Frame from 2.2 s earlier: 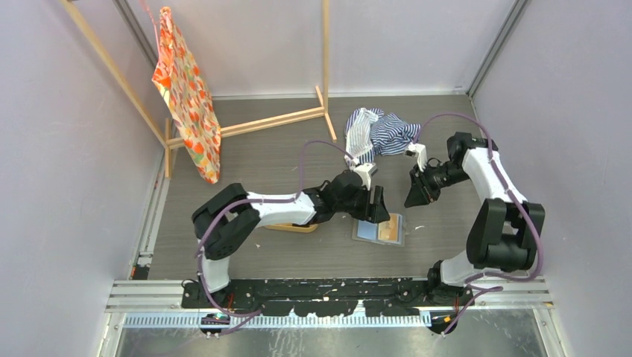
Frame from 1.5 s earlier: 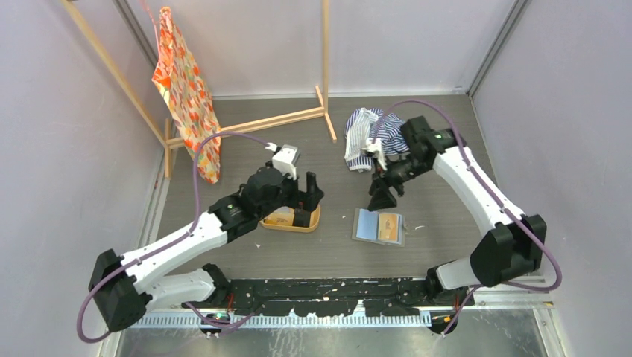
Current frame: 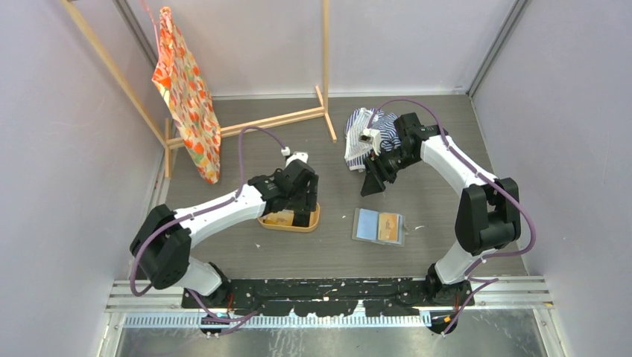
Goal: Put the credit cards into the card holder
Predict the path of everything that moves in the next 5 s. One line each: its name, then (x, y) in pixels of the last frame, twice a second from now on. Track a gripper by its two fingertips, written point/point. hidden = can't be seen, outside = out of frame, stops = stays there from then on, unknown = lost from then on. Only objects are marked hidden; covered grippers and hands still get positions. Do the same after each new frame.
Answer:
robot's left gripper: (291, 202)/(313, 204) (292, 209)/(312, 211) (293, 208)/(313, 211) (295, 208)/(310, 209) (291, 203)/(305, 204) (285, 202)/(302, 203) (270, 205)/(292, 202) (255, 235)/(269, 224) (257, 230)/(268, 219) (259, 225)/(268, 218) (260, 223)/(268, 218)
robot's right gripper: (362, 194)/(368, 185) (363, 195)/(368, 186) (362, 195)/(368, 187) (362, 195)/(368, 187) (362, 196)/(368, 188) (362, 196)/(367, 188) (318, 201)/(322, 193) (285, 215)/(292, 208) (282, 218)/(292, 211) stops

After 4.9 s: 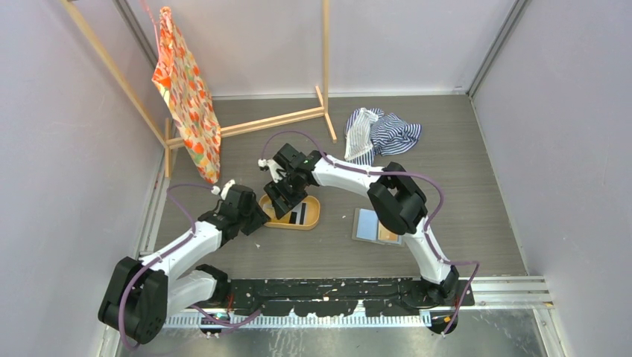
orange credit card: (275, 212) (275, 213) (276, 214) (276, 214) (275, 214) (274, 214) (274, 214) (274, 213) (275, 207) (297, 198) (330, 197)
robot's left gripper: (260, 224)/(268, 218) (260, 224)/(267, 219) (261, 222)/(265, 219) (261, 222)/(265, 219) (260, 222)/(263, 220) (260, 222)/(263, 220) (261, 222)/(263, 220) (261, 222)/(264, 220) (259, 222)/(264, 218) (257, 216)/(271, 206) (299, 205)/(312, 206)
robot's right gripper: (279, 218)/(289, 209) (277, 218)/(288, 210) (280, 222)/(289, 214) (278, 222)/(286, 217) (274, 219)/(281, 216) (272, 219)/(279, 217) (270, 225)/(275, 223) (279, 223)/(281, 223) (286, 211)/(286, 211) (307, 202)/(307, 202) (340, 203)/(340, 203)

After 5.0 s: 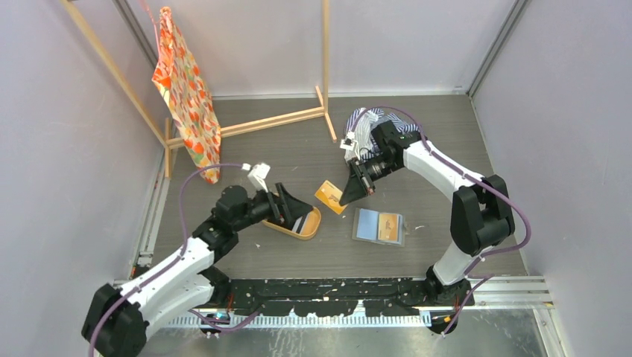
orange credit card: (331, 197) (332, 188) (336, 184) (341, 200) (346, 211) (351, 215) (357, 215) (370, 211) (379, 211) (386, 217) (386, 219)
robot's left gripper: (298, 206)/(311, 206) (328, 185)/(336, 186) (333, 183)/(335, 183) (338, 198)/(339, 198) (348, 211)/(348, 211) (349, 213)/(349, 213) (349, 212)/(350, 213) (330, 204)/(340, 209) (351, 228)/(361, 231) stops
robot's right gripper: (340, 203)/(340, 203) (339, 195)/(339, 195) (343, 191)/(343, 191) (353, 195)/(353, 190) (352, 199)/(352, 195) (352, 201)/(352, 199) (353, 203)/(353, 203) (374, 202)/(374, 202) (390, 198)/(390, 198) (399, 212)/(399, 212) (398, 211)/(398, 211)

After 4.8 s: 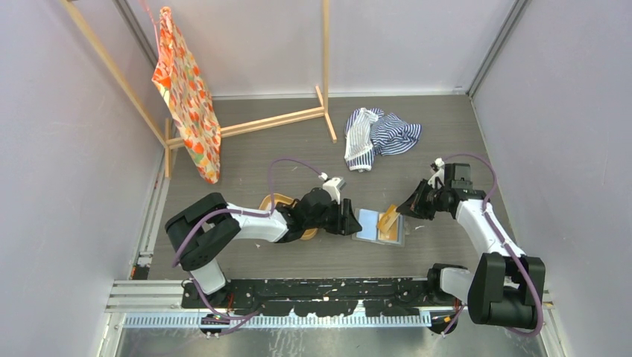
orange credit card: (388, 219) (384, 221) (381, 226) (379, 227) (377, 224) (372, 220) (368, 219) (370, 224) (369, 221) (368, 225) (368, 227)
robot's left gripper: (351, 225)/(361, 228) (349, 229)/(359, 231) (350, 228)/(360, 230) (351, 228)/(361, 229) (350, 225)/(360, 227) (343, 218)/(353, 218) (342, 215)/(352, 214) (341, 219)/(351, 218) (342, 228)/(351, 227) stops
robot's right gripper: (398, 210)/(398, 210) (396, 214)/(396, 214) (391, 219)/(391, 219) (389, 219)/(390, 220) (384, 215)/(384, 215) (379, 206)/(379, 206) (374, 204)/(375, 204) (375, 208)/(375, 208) (376, 207)/(376, 207) (375, 213)/(376, 213) (369, 217)/(372, 219)

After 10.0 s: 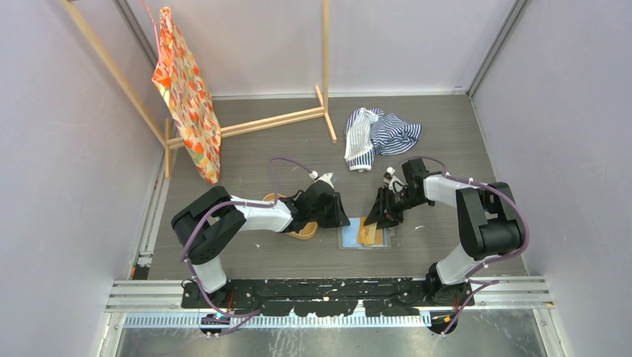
robot's left gripper: (344, 222)/(348, 222) (344, 222)/(348, 222) (344, 222)/(349, 222) (345, 222)/(349, 222) (345, 222)/(349, 222) (345, 222)/(349, 222) (344, 222)/(349, 222) (346, 217)/(353, 216) (378, 239)/(382, 238) (374, 237)/(380, 236) (359, 236)/(366, 235)

